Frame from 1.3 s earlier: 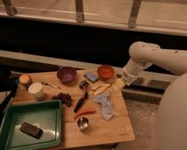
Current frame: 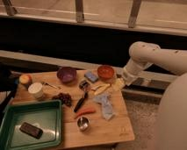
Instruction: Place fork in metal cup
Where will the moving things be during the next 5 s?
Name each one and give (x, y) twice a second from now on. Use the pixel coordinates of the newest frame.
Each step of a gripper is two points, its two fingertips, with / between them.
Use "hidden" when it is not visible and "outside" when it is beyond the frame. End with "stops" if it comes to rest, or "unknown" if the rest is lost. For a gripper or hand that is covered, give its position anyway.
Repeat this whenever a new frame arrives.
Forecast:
robot's right gripper: (114, 90)/(126, 83) (114, 90)/(126, 83) (113, 90)/(124, 82) (99, 85)/(108, 74) (78, 83)/(84, 70) (78, 84)/(85, 70) (81, 85)/(88, 72) (66, 81)/(74, 69) (49, 79)/(57, 67) (48, 79)/(56, 67) (43, 80)/(50, 68)

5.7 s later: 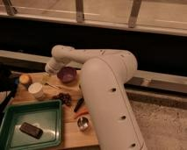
robot's right gripper: (40, 83)/(46, 71) (47, 84)/(52, 72) (46, 86)/(50, 73) (46, 86)/(49, 74) (45, 87)/(49, 75) (45, 87)/(48, 75) (45, 87)/(48, 75) (46, 89)/(49, 77) (48, 92)/(52, 80) (48, 92)/(52, 81) (48, 91)/(51, 82)

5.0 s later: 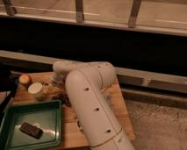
metal fork: (51, 85) (52, 87) (49, 86) (49, 80) (55, 78) (59, 79) (59, 82) (62, 88) (62, 89) (64, 93) (67, 100)
robot's right gripper: (48, 91)/(51, 82) (50, 87)/(50, 86) (47, 84)/(47, 83) (47, 79)/(47, 78) (54, 77)/(54, 76) (59, 78)/(59, 77) (57, 82)/(58, 81) (62, 89)/(62, 88) (62, 90)/(62, 89) (62, 90)/(62, 89) (64, 98)/(65, 97)

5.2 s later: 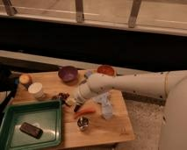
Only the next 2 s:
metal fork: (68, 102) (71, 107) (75, 111) (80, 117) (84, 117)
robot's right gripper: (67, 101)/(67, 100) (72, 109)/(73, 108) (72, 109)/(73, 108) (79, 115)/(79, 114) (83, 116)/(84, 115)

